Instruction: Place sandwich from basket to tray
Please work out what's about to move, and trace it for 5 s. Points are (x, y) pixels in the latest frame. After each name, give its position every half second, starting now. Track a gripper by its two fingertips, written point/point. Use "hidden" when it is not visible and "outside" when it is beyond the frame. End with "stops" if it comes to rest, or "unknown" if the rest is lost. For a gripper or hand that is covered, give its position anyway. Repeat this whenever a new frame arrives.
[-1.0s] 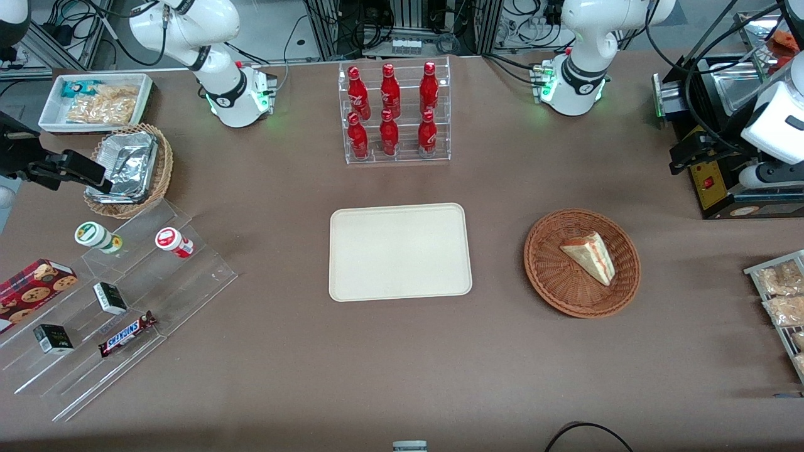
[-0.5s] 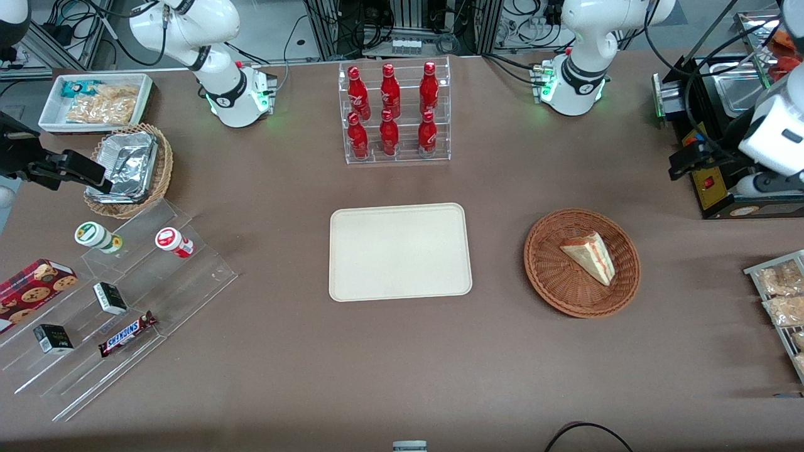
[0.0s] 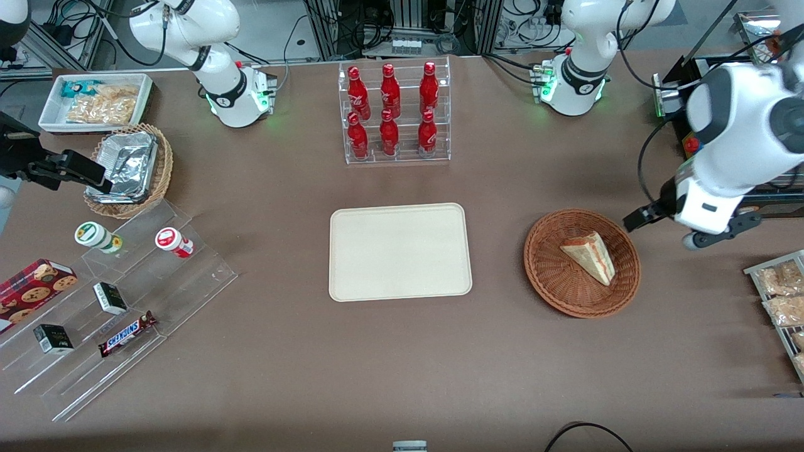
triangular sandwich: (589, 257) (589, 257) (589, 257) (589, 257) (587, 253) (574, 225) (499, 228) (425, 231) (400, 236) (403, 241) (404, 244)
gripper: (631, 227)/(667, 212) (596, 256)/(619, 233) (590, 260)/(611, 237) (583, 256)/(598, 240) (588, 246)/(593, 241) (570, 210)/(575, 207) (475, 194)/(481, 193) (407, 212)/(413, 212) (392, 213)/(398, 212) (402, 230)/(407, 230) (396, 234)/(414, 232)

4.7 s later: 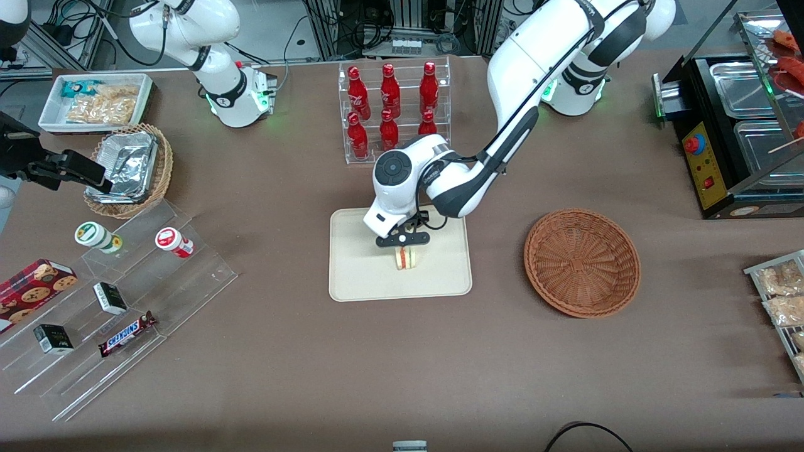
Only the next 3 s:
gripper: (401, 233)/(408, 232) (400, 230)/(427, 225) (477, 193)/(518, 175) (579, 173)/(625, 156) (628, 163)/(677, 149) (665, 160)/(718, 153) (672, 157)/(725, 150)

